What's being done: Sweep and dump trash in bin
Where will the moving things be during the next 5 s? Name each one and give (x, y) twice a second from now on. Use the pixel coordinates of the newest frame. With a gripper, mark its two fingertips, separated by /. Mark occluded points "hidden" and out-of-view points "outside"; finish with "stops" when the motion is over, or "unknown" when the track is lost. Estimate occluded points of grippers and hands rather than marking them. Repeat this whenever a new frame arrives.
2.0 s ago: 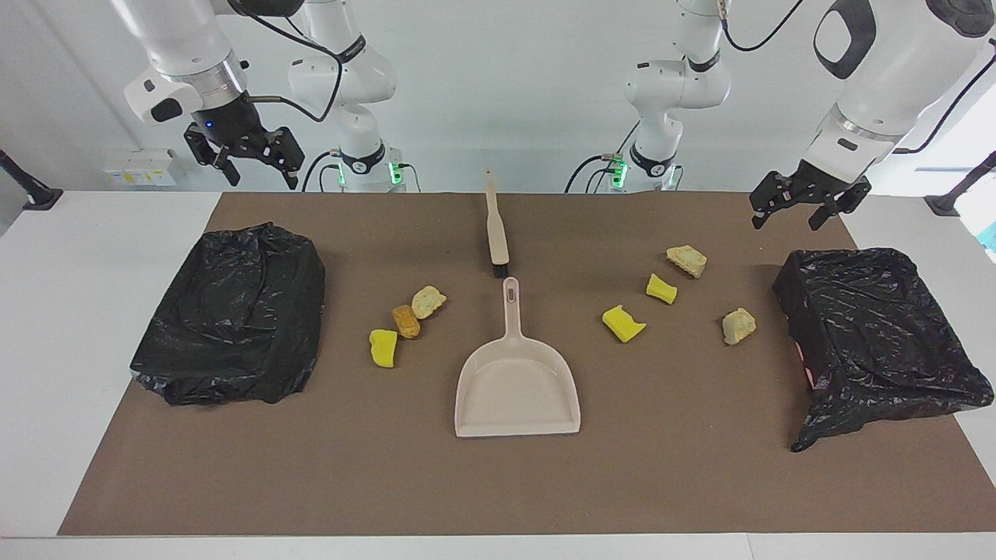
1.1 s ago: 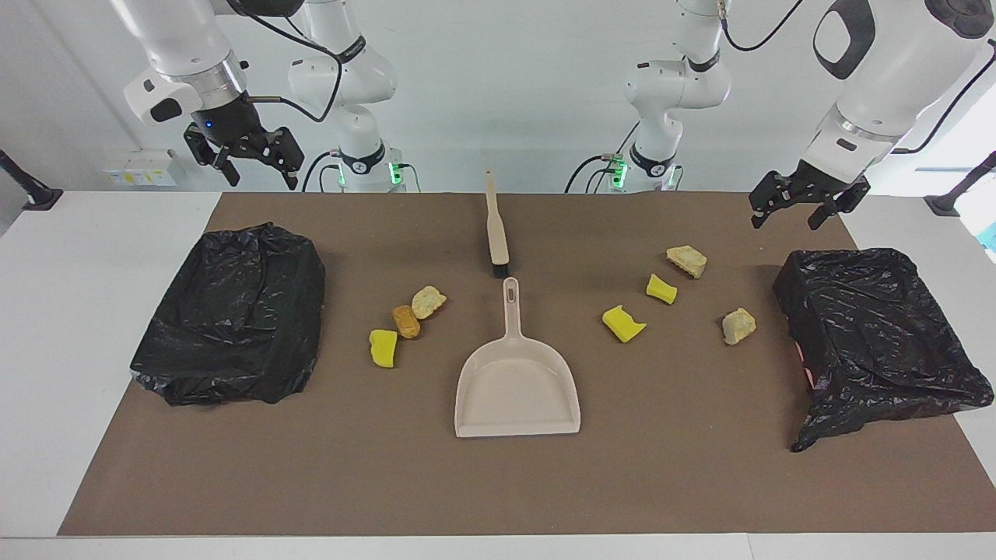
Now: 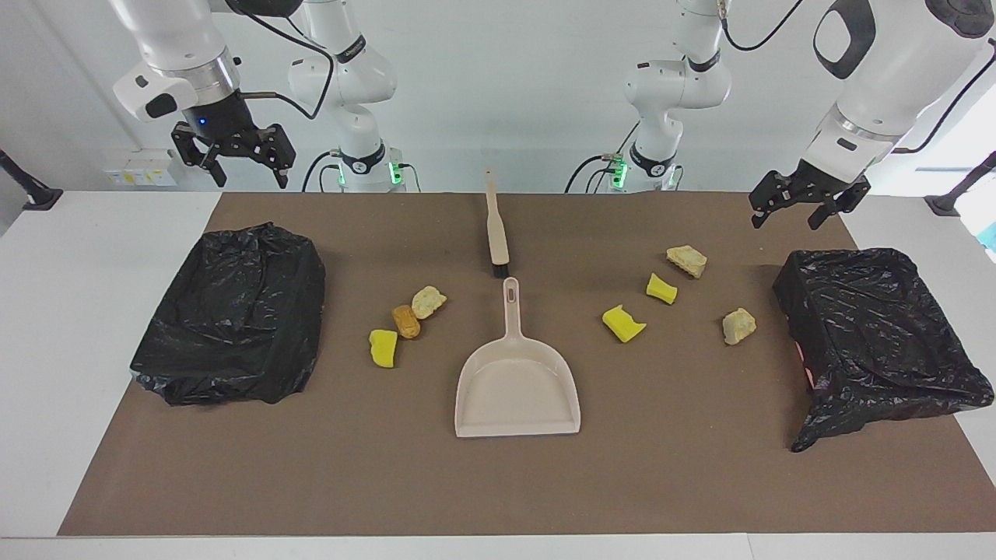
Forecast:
robot's left gripper: (759, 223)/(812, 224) (759, 223)/(811, 224) (754, 223)/(806, 224) (674, 218)/(725, 219) (581, 205)/(628, 206) (517, 186)/(560, 188) (483, 190)/(520, 193) (473, 191)/(509, 193) (475, 194)/(511, 195) (473, 198)/(506, 198) (489, 204)/(499, 204)
robot's right gripper: (224, 180)/(282, 181) (224, 176)/(282, 177) (223, 172)/(280, 173) (224, 169)/(281, 170) (224, 168)/(280, 170) (226, 164)/(282, 165) (233, 169)/(288, 170) (279, 202)/(334, 199) (340, 245)/(390, 242) (359, 255)/(409, 254) (400, 272)/(448, 271)

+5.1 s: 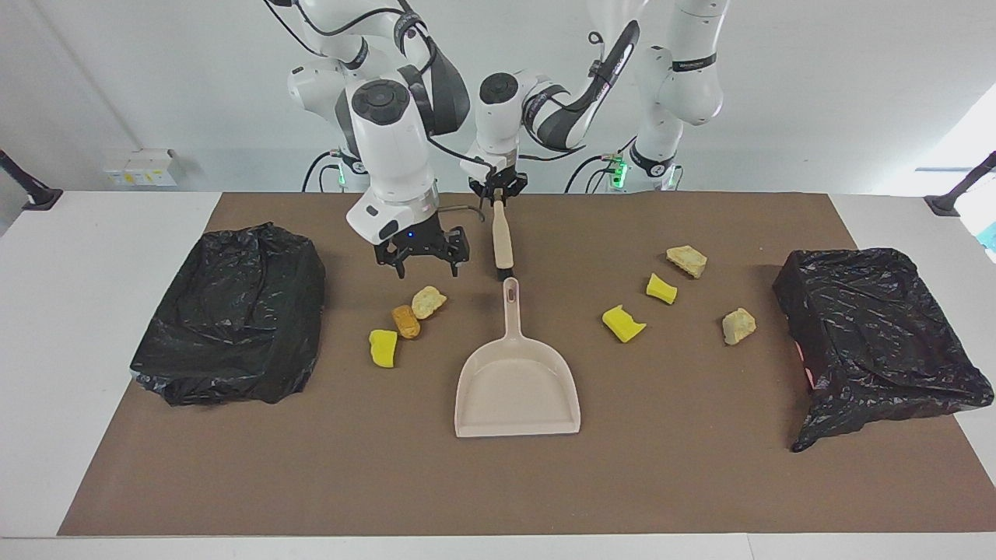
beige dustpan: (517, 376) (517, 376) (517, 376) (517, 376) (526, 379) (537, 374) (532, 313) (514, 291) (530, 292) (543, 292) (543, 292)
beige hand brush: (501, 232) (560, 261) (625, 289) (701, 296) (765, 294) (738, 303) (677, 302) (689, 284) (700, 251) (695, 237) (659, 262)
large yellow sponge piece: (622, 324) (623, 324) (646, 333) (644, 333) (644, 333) (644, 333) (620, 333) stops
small yellow sponge piece: (661, 289) (661, 289) (661, 289) (661, 289) (661, 289) (661, 289) (651, 284) (649, 282) (649, 282) (649, 282) (630, 294)
beige foam wedge: (686, 260) (686, 260) (686, 260) (686, 260) (686, 260) (686, 260) (686, 260) (686, 260) (686, 260) (680, 264) (647, 286)
beige foam chunk: (738, 325) (738, 325) (738, 325) (738, 325) (738, 325) (720, 333) (661, 336) (654, 336) stops
robot's left gripper: (498, 207)/(508, 206) (551, 232)/(562, 230) (611, 257)/(622, 255) (675, 261)/(686, 258) (737, 265)/(747, 261) (715, 273)/(725, 270) (661, 269)/(672, 268) (665, 250)/(676, 248) (674, 218)/(682, 212) (666, 211)/(674, 205) (630, 240)/(638, 235)
robot's right gripper: (413, 280)/(461, 278) (468, 300)/(514, 296) (495, 309)/(538, 302) (496, 305)/(531, 301) (507, 304)/(521, 302) (499, 303)/(514, 300) (455, 270)/(464, 259) (442, 269)/(446, 257) (456, 276)/(460, 263) (474, 272)/(478, 260) (474, 273)/(477, 261)

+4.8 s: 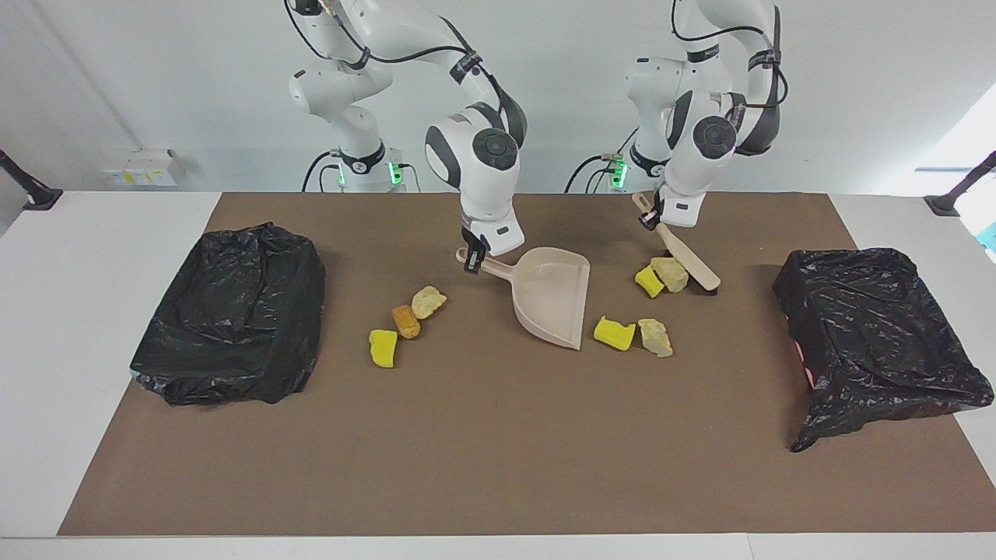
beige dustpan: (543, 292) (543, 292) (543, 292) (542, 292) (541, 294) (540, 296) (540, 296) (540, 297) (539, 302) (495, 302) (377, 280)
beige hand brush: (682, 252) (633, 274) (582, 271) (591, 275) (653, 300) (659, 318) (612, 307) (584, 288) (603, 292) (636, 305) (614, 296)
large yellow sponge piece: (615, 333) (613, 334) (595, 342) (587, 345) (587, 345) (587, 345) (578, 340) (552, 326) (544, 328) (489, 331) (359, 309)
small yellow sponge piece: (649, 282) (607, 308) (550, 297) (529, 300) (528, 306) (526, 306) (526, 306) (522, 299) (520, 301) (472, 297) (352, 273)
beige foam wedge: (669, 272) (621, 302) (566, 301) (551, 300) (553, 302) (551, 303) (551, 303) (543, 299) (539, 303) (492, 303) (373, 281)
beige foam chunk: (654, 336) (652, 338) (649, 340) (647, 341) (647, 341) (631, 335) (592, 319) (565, 305) (560, 311) (515, 317) (399, 295)
robot's left gripper: (651, 228)/(659, 223) (607, 249)/(616, 246) (556, 245)/(566, 245) (569, 232)/(580, 233) (642, 260)/(654, 260) (666, 291)/(677, 292) (613, 274)/(624, 277) (582, 246)/(592, 249) (591, 252)/(602, 254) (630, 272)/(641, 272) (608, 269)/(619, 268)
robot's right gripper: (474, 272)/(477, 261) (473, 273)/(477, 261) (473, 273)/(477, 261) (473, 273)/(477, 261) (468, 277)/(473, 266) (469, 280)/(473, 268) (468, 280)/(473, 268) (468, 280)/(473, 268) (468, 280)/(472, 268) (424, 273)/(431, 262) (295, 234)/(306, 222)

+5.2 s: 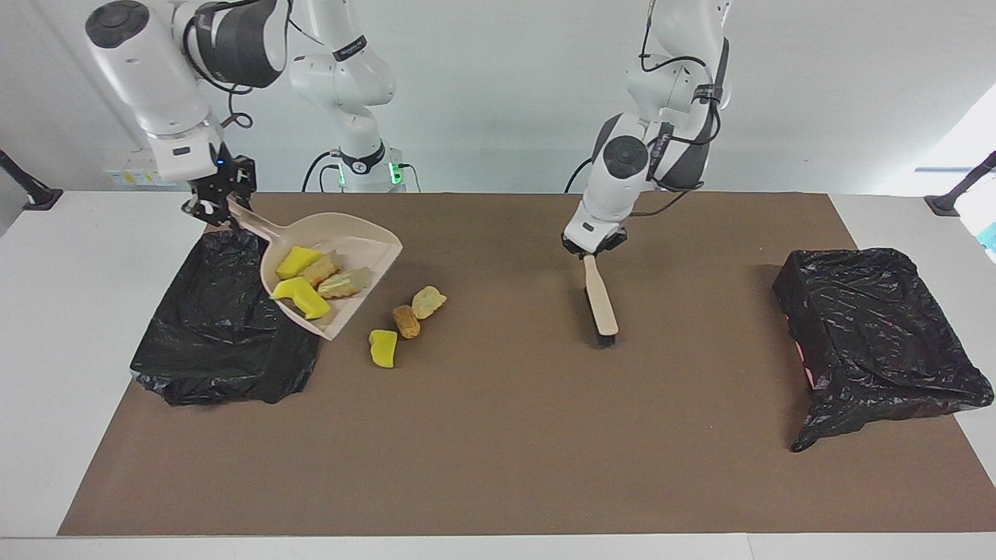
beige dustpan: (322, 269) (222, 266) (205, 263) (188, 256) (177, 243) (180, 235) (198, 219) (277, 235) (406, 272) (508, 334) (547, 371)
beige hand brush: (598, 289) (548, 250) stops
large yellow sponge piece: (300, 297) (201, 291) (217, 296) (243, 300) stops
small yellow sponge piece: (297, 261) (196, 257) (192, 258) (225, 263) (224, 255) (238, 265) (221, 285) stops
beige foam wedge: (319, 271) (219, 264) (217, 266) (262, 271) (258, 272) (257, 272) (257, 272) hidden (257, 272) stops
beige foam chunk: (346, 283) (244, 282) (245, 280) (275, 291) (275, 291) (275, 291) (275, 291) hidden (275, 291) stops
robot's left gripper: (581, 258)/(592, 257) (534, 223)/(544, 222) (530, 227)/(552, 225) (584, 251)/(624, 249) (679, 251)/(722, 251) (739, 228)/(789, 229) stops
robot's right gripper: (237, 228)/(249, 216) (130, 218)/(144, 207) (104, 219)/(114, 206) (88, 215)/(96, 201) (78, 196)/(85, 181) (85, 196)/(91, 180) (85, 168)/(94, 154) (187, 152)/(205, 145) (372, 186)/(390, 184) (501, 264)/(517, 263) (534, 295)/(549, 293)

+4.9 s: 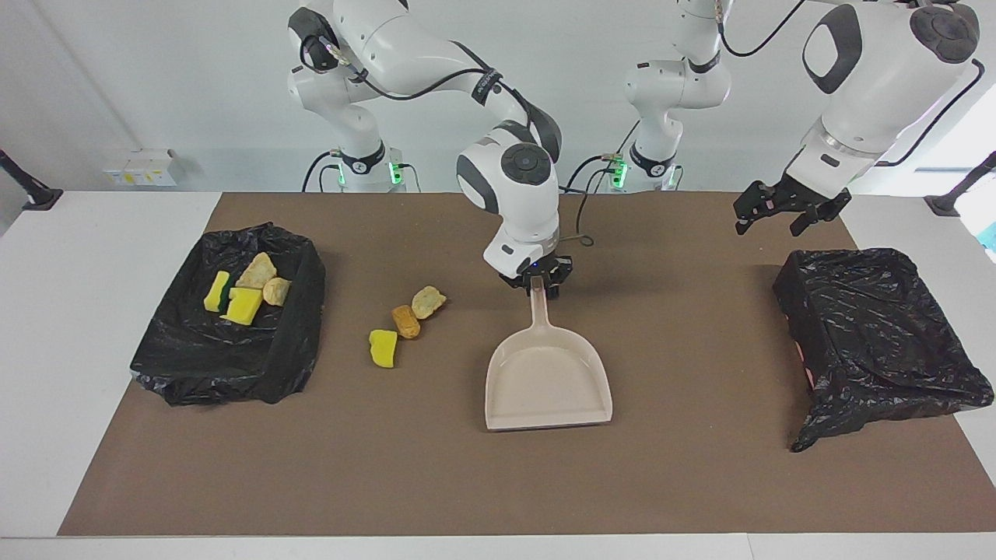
beige dustpan: (546, 370) (553, 376) (555, 378) (556, 378) (556, 378) (556, 378) (556, 378) (560, 380) (573, 387) (585, 369) (581, 335)
beige hand brush: (545, 247) hidden hidden (545, 247) (545, 247) (545, 247) (545, 247) (538, 246) (518, 243) (438, 263) (357, 305)
robot's left gripper: (743, 230)/(794, 231) (742, 230)/(793, 231) (741, 230)/(792, 231) (727, 237)/(779, 240) (661, 277)/(710, 281) (586, 310)/(633, 312) (530, 312)/(574, 312) (538, 318)/(558, 317) (557, 321)/(572, 321) (607, 305)/(622, 310) (632, 282)/(643, 292)
robot's right gripper: (529, 294)/(544, 292) (540, 301)/(555, 300) (539, 307)/(558, 306) (527, 284)/(571, 281) (517, 202)/(557, 195) (519, 210)/(555, 201) (523, 213)/(550, 206) (531, 211)/(542, 209) (508, 205)/(519, 203) (439, 214)/(451, 214) (340, 259)/(353, 258)

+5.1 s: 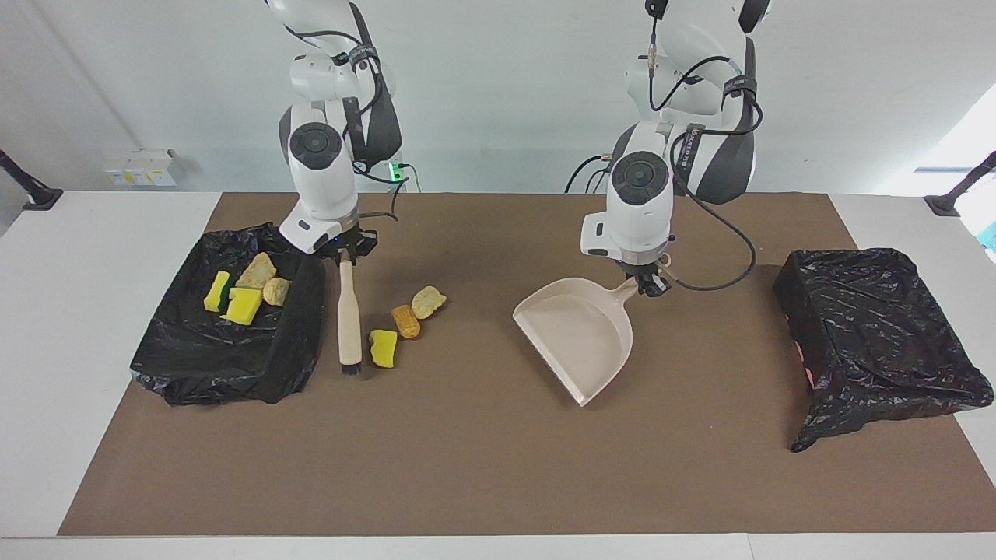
beige dustpan: (580, 331) (563, 296) (535, 283) (526, 285) (524, 285) (521, 286) (521, 287) (521, 288) (524, 289) (534, 295) (552, 305)
beige hand brush: (349, 310) (374, 317) (400, 308) (369, 311) (419, 292) (472, 271) (473, 266) (449, 260) (464, 259) (474, 246) (478, 219)
yellow sponge piece: (383, 347) (392, 344) (417, 334) (405, 333) (446, 323) (511, 299) (516, 301) (515, 303) (518, 305) (528, 311) (548, 320)
orange-brown nugget: (405, 320) (405, 320) (426, 311) (425, 313) (448, 300) (528, 264) (518, 263) (505, 266) (515, 268) (537, 273) (557, 283)
pale bread-like piece: (428, 302) (428, 302) (437, 288) (437, 288) (442, 277) (465, 268) (466, 271) (471, 271) (484, 273) (509, 281) (529, 289)
robot's left gripper: (633, 280)/(643, 290) (619, 264)/(625, 276) (591, 255)/(596, 266) (580, 253)/(585, 263) (577, 257)/(582, 267) (573, 260)/(578, 270) (573, 261)/(578, 271) (574, 262)/(579, 272) (575, 263)/(579, 272) (585, 268)/(590, 278) (630, 286)/(636, 297)
robot's right gripper: (341, 263)/(354, 263) (362, 273)/(374, 271) (391, 265)/(403, 264) (359, 269)/(371, 268) (397, 258)/(408, 256) (452, 239)/(463, 236) (461, 226)/(472, 223) (427, 215)/(438, 214) (464, 219)/(475, 218) (465, 205)/(476, 203) (479, 165)/(491, 164)

